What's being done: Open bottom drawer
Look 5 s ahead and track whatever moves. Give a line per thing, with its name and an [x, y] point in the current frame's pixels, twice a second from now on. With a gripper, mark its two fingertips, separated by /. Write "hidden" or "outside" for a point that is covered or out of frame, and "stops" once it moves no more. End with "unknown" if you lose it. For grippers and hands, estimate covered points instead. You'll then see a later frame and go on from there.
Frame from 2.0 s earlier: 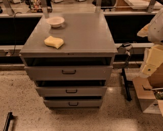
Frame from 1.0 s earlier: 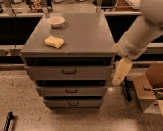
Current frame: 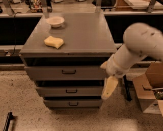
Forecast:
robot gripper with yellow fingers: [101, 67]/[104, 99] [98, 81]/[101, 115] [92, 87]/[95, 119] [86, 92]/[88, 121] [84, 94]/[85, 122] [85, 96]/[86, 123] [87, 99]/[86, 123] [88, 99]/[83, 122] [87, 99]/[81, 120] [87, 99]/[82, 121] [88, 101]/[83, 122]

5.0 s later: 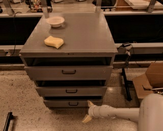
grey drawer with black handle: [73, 102] [73, 102] [73, 102] [73, 102] [73, 102] [73, 102] [73, 103] [73, 105] stops
robot gripper with yellow fingers: [88, 101]/[83, 122] [90, 99]/[85, 120] [90, 97]/[85, 118] [92, 97]/[87, 115] [92, 97]/[87, 112] [91, 97]/[87, 109] [90, 98]/[88, 107] [88, 103]/[87, 108] [87, 105]/[86, 110] [87, 105]/[86, 114] [89, 100]/[86, 120]

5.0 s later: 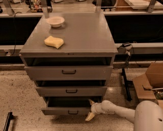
robot gripper with yellow fingers: [89, 100]/[86, 120] [88, 103]/[86, 121] [87, 105]/[85, 118] [86, 108]/[85, 115] [86, 111]/[85, 115] [86, 111]/[85, 117] [86, 111]/[85, 120] [86, 108]/[84, 126] [85, 104]/[84, 126] [83, 104]/[83, 119] [81, 105]/[81, 111]

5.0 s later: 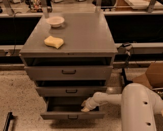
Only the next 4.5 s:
grey drawer with black handle: [72, 108] [72, 108] [72, 108] [72, 108] [72, 108] [72, 111] [72, 113] [72, 114] stops
robot gripper with yellow fingers: [81, 105]/[81, 111] [83, 106]/[83, 107] [84, 106]/[84, 108] [85, 108]/[86, 109] [85, 109]/[85, 110] [86, 113]/[87, 115] [86, 118]/[86, 119] [86, 119]/[86, 121] [85, 121]/[85, 123] [84, 123]/[85, 124]

